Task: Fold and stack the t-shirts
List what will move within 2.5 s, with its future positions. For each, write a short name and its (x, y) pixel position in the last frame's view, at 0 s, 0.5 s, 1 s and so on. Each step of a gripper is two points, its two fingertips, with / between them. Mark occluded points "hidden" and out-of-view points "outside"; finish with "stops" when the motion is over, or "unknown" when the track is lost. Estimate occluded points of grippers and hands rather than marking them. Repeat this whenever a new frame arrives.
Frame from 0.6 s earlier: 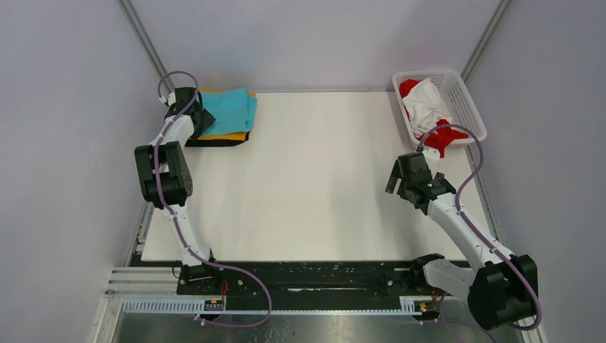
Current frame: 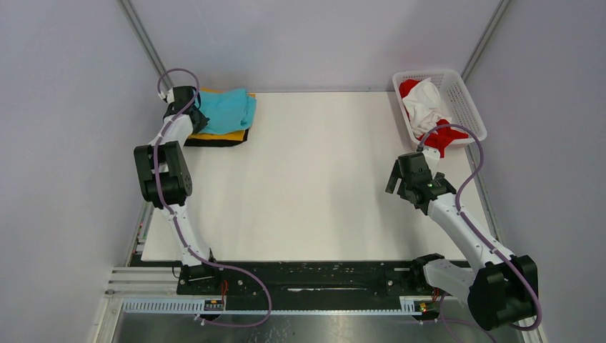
robot's left gripper: (200, 126)/(201, 126) (191, 115)/(192, 114) (186, 126)/(198, 120) (210, 109)/(229, 96) (236, 133)/(251, 120) (232, 132)/(255, 123)

